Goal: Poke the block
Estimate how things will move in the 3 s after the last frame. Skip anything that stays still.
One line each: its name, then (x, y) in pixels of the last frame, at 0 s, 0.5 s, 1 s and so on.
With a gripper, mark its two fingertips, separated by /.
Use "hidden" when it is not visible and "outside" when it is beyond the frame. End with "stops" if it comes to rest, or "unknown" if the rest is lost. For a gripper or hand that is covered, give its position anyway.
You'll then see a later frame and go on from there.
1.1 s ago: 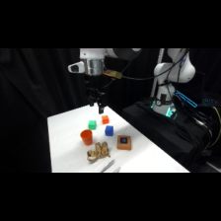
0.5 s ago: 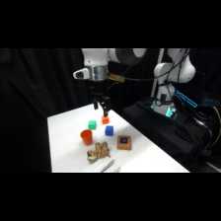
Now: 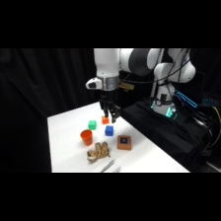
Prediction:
black robot gripper: (107, 117)/(113, 123) (115, 124)/(116, 125) (120, 128)/(121, 129) (121, 133)/(122, 134) (123, 138)/(124, 139) (123, 139)/(124, 140) (123, 136)/(124, 137)

